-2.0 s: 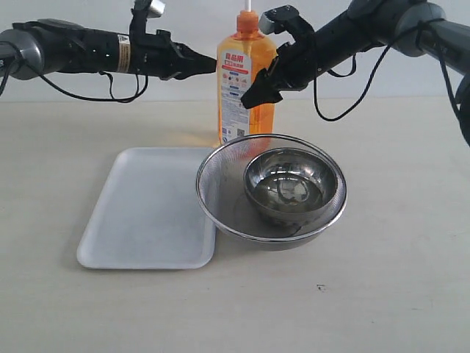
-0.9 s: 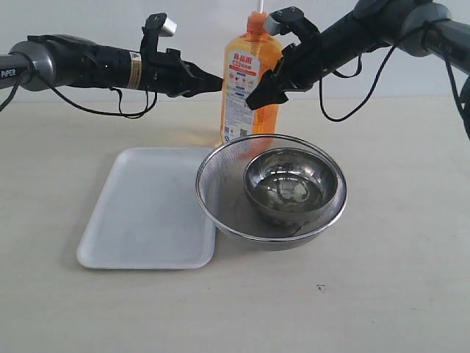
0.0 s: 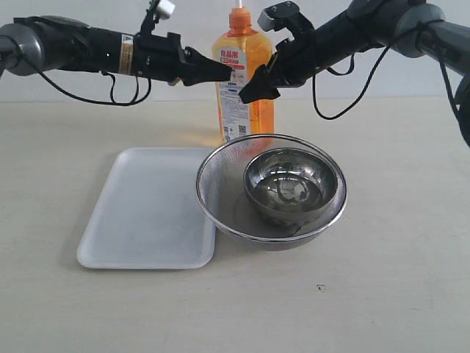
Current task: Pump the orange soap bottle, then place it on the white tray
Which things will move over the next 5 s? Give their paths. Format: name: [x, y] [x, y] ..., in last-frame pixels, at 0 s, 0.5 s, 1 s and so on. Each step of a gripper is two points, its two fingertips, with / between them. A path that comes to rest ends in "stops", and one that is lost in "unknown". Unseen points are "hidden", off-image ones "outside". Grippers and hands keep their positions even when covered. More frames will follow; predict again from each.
orange soap pump bottle: [244, 86] [272, 80] [298, 76] [309, 80] [321, 83] [341, 85] [372, 85] [369, 96] [401, 122] [386, 146] [381, 146]
robot's left gripper: [232, 72]/[232, 73] [186, 49]/[187, 50] [164, 30]/[166, 31] [127, 32]/[129, 33] [104, 39]/[106, 41] [85, 52]/[88, 53] [71, 64]/[73, 66] [68, 62]/[70, 64] [57, 47]/[60, 49] [47, 63]/[50, 64] [65, 65]/[68, 67]
robot's right gripper: [241, 96]/[260, 83] [262, 93]/[283, 80] [295, 91]/[315, 81] [313, 92]/[333, 79] [319, 94]/[339, 82] [329, 98]/[350, 87] [366, 92]/[390, 82] [366, 109]/[392, 99] [388, 139]/[425, 131] [372, 166]/[412, 153] [367, 166]/[407, 152]

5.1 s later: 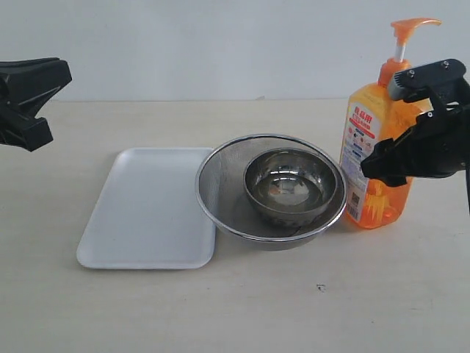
orange soap pump bottle: [380, 146] [380, 147] [397, 141] [377, 143] stops
robot's left gripper: [67, 67]/[70, 68] [70, 58]/[73, 59] [71, 49]/[74, 50] [127, 13]/[130, 15] outside outside outside outside [399, 7]/[402, 8] outside/[398, 2] [395, 15]/[398, 17]
robot's right gripper: [366, 168]/[406, 154] [371, 173]/[408, 153] [385, 170]/[424, 147] [369, 171]/[406, 144] stops

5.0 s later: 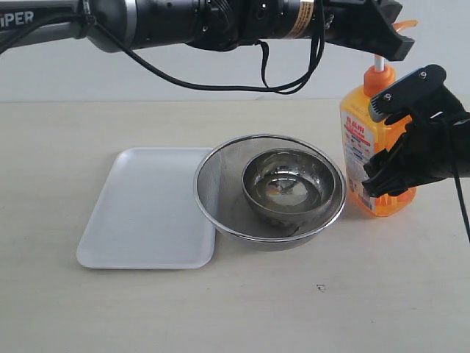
robot's left gripper: [395, 15]/[398, 17] [415, 25]/[418, 27] [428, 22]/[431, 24] [425, 17]/[429, 19] [425, 18]/[428, 20] [427, 24]/[430, 25] [427, 27]/[430, 30] [397, 2]/[396, 7] outside/[442, 1] [424, 30]/[425, 35] [394, 22]/[395, 27]

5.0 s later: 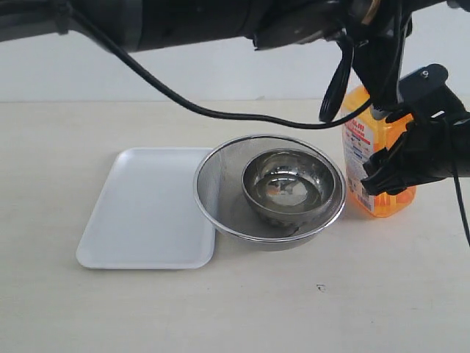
orange soap pump bottle: [379, 143] [379, 143] [380, 143] [380, 143] [380, 143] [378, 143] [377, 142] [372, 136] [369, 132] stops
robot's left gripper: [394, 22]/[395, 27] [410, 23]/[411, 27] [406, 61]/[407, 65] [375, 49]/[376, 53] [369, 54]/[370, 58] outside [372, 6]/[373, 10] [355, 19]/[357, 23] [350, 20]/[352, 24] [348, 1]/[350, 5] [336, 1]/[337, 4]
robot's right gripper: [370, 169]/[408, 144] [370, 169]/[408, 144] [369, 169]/[408, 145] [369, 169]/[408, 145] [369, 169]/[408, 145] [369, 170]/[407, 145] [370, 170]/[407, 144] [373, 165]/[410, 137] [366, 160]/[399, 129] stops

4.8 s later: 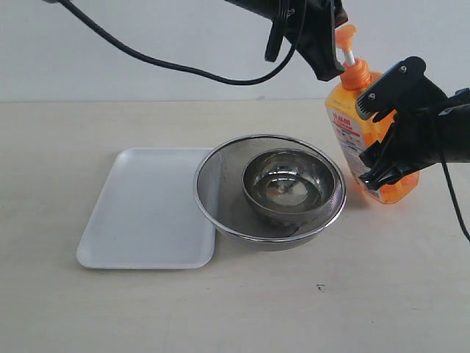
robot's left gripper: [339, 20]/[340, 23] outside [346, 2]/[349, 5] [339, 25]/[341, 27] [342, 27]/[344, 30] [342, 28]/[344, 30] [344, 35]/[346, 37] [338, 42]/[340, 44] [337, 47]/[339, 49] [337, 48]/[338, 50] [332, 58]/[334, 60]

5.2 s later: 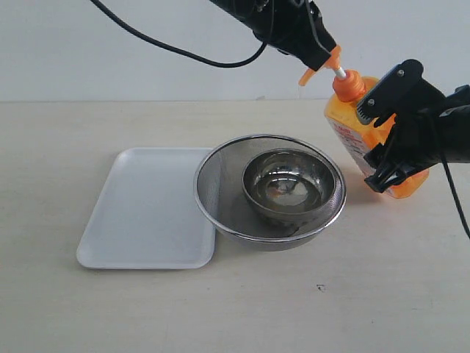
orange soap pump bottle: [372, 130] [372, 130] [372, 130] [372, 130] [372, 130] [372, 130] [371, 130] [369, 129] [361, 130] stops
robot's left gripper: [331, 59]/[332, 62] [329, 60]/[331, 63] [328, 61]/[330, 63] [328, 61]/[330, 63] [328, 61]/[330, 64] [328, 62]/[329, 64] [326, 55]/[327, 57] [322, 35]/[324, 38] [321, 33]/[323, 35] [321, 33]/[323, 35] outside/[328, 1]
robot's right gripper: [367, 159]/[398, 126] [367, 159]/[399, 126] [368, 159]/[399, 126] [367, 159]/[399, 126] [367, 159]/[399, 126] [367, 159]/[399, 126] [367, 158]/[400, 126] [365, 157]/[401, 130] [356, 159]/[392, 132] stops

